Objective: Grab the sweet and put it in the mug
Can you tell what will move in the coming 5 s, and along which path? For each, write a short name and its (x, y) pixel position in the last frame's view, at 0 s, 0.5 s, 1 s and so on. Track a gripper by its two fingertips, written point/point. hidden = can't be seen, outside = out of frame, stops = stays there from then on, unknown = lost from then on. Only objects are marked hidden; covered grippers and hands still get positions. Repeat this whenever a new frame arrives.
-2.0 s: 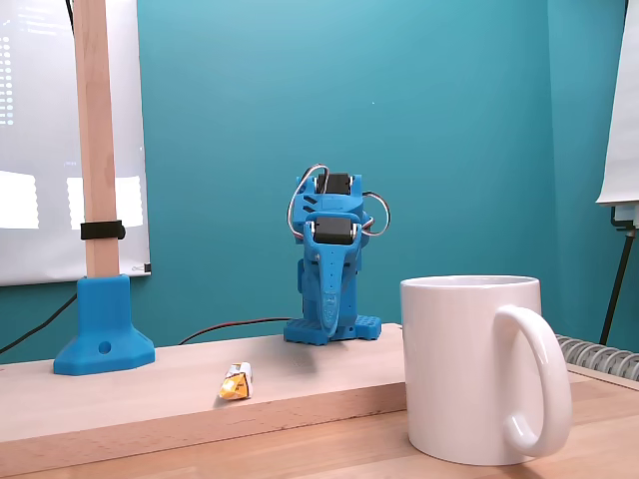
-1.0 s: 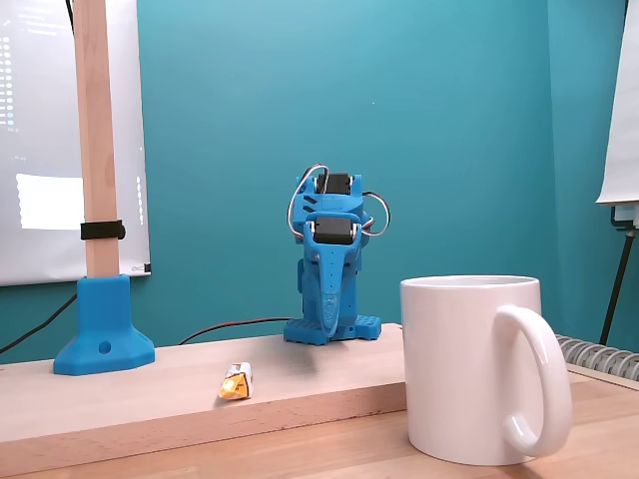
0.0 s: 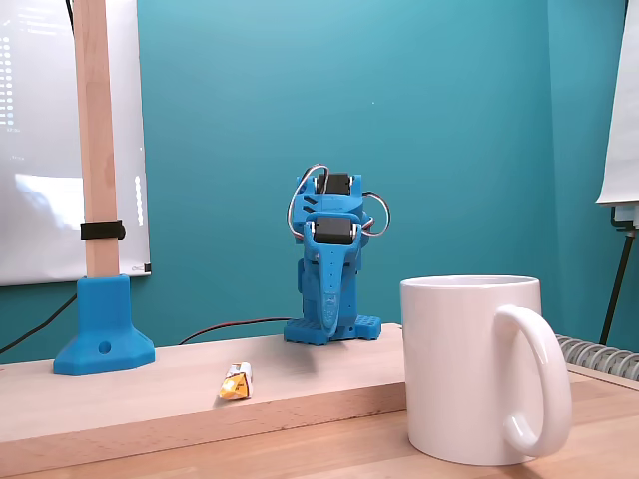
gripper: (328, 331)/(329, 329) (328, 331)/(329, 329) (328, 331)/(329, 329) (328, 331)/(329, 329) (328, 331)/(329, 329) (328, 331)/(329, 329) (328, 331)/(329, 329) (327, 303)/(329, 290) (326, 303)/(331, 288) (324, 254)/(331, 230) (299, 280)/(303, 261)

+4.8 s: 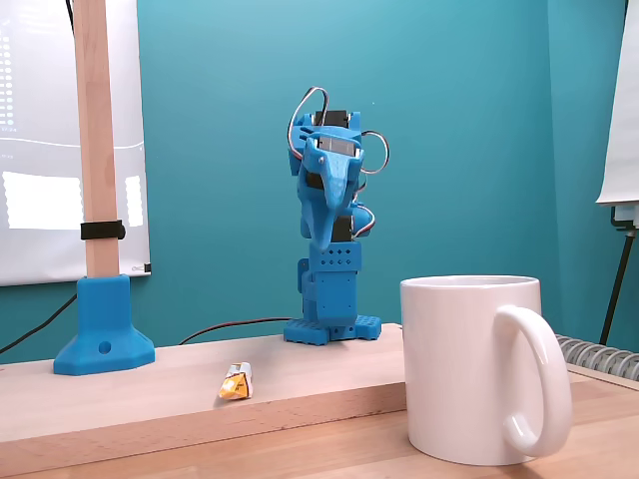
gripper: (324, 247)/(333, 221) (248, 272)/(244, 253) (223, 317)/(206, 308) (222, 304)/(197, 294) (224, 329)/(194, 325) (213, 339)/(182, 337) (234, 355)/(205, 358) (252, 360)/(226, 364) (252, 361)/(226, 365) (241, 369)/(210, 375) (233, 375)/(201, 380)

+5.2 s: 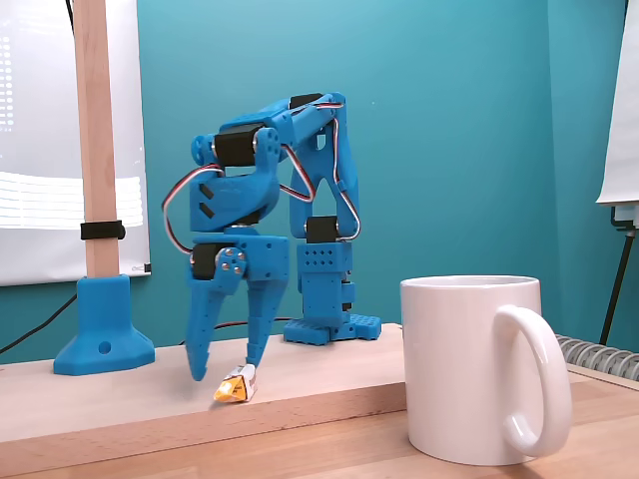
yellow and white wrapped sweet: (238, 384) (238, 384) (243, 384) (251, 384) (257, 383) (258, 384) (258, 384) (258, 384) (258, 384) (260, 384) (269, 392)
gripper: (245, 376)/(215, 382) (260, 378)/(231, 385) (260, 379)/(232, 386) (260, 378)/(247, 381) (260, 377)/(249, 380) (265, 386)/(254, 390) (265, 385)/(254, 389) (265, 385)/(254, 389) (263, 388)/(252, 392) (262, 389)/(251, 393) (262, 388)/(260, 388)

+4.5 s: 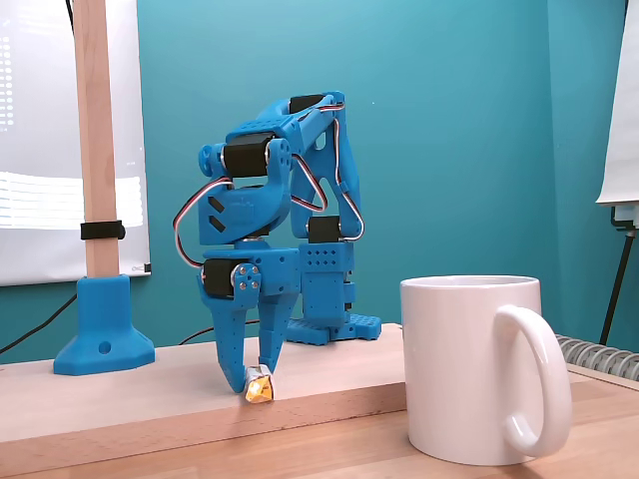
yellow and white wrapped sweet: (260, 384) (269, 392) (278, 400) (288, 408) (324, 417) stops
gripper: (262, 389)/(251, 393) (262, 388)/(260, 388) (262, 387)/(260, 388) (258, 372)/(257, 372) (267, 367)/(265, 367) (265, 371)/(249, 372) (333, 384)/(325, 384) (334, 369)/(326, 372) (337, 374)/(331, 377) (334, 376)/(335, 380) (333, 378)/(337, 382)

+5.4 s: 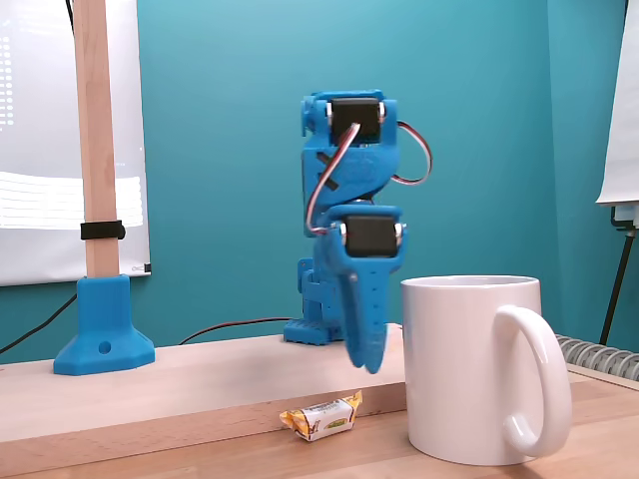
gripper: (362, 377)/(371, 379) (372, 366)/(382, 368) (345, 357)/(348, 360) (343, 361)/(348, 365) (380, 360)/(392, 364) (361, 361)/(369, 365) (342, 366)/(348, 365) (344, 382)/(349, 385) (365, 382)/(373, 388) (378, 381)/(386, 386) (376, 379)/(385, 385)

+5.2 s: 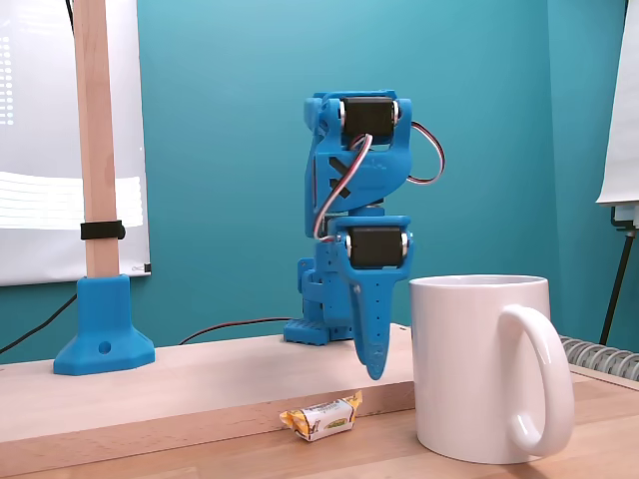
gripper: (372, 375)/(379, 383) (346, 375)/(350, 383) (344, 375)/(348, 383) (341, 375)/(353, 383) (320, 376)/(337, 382) (307, 371)/(327, 375) (300, 388)/(318, 395) (296, 388)/(313, 395) (298, 388)/(315, 396) (295, 396)/(313, 403) (294, 396)/(312, 404)

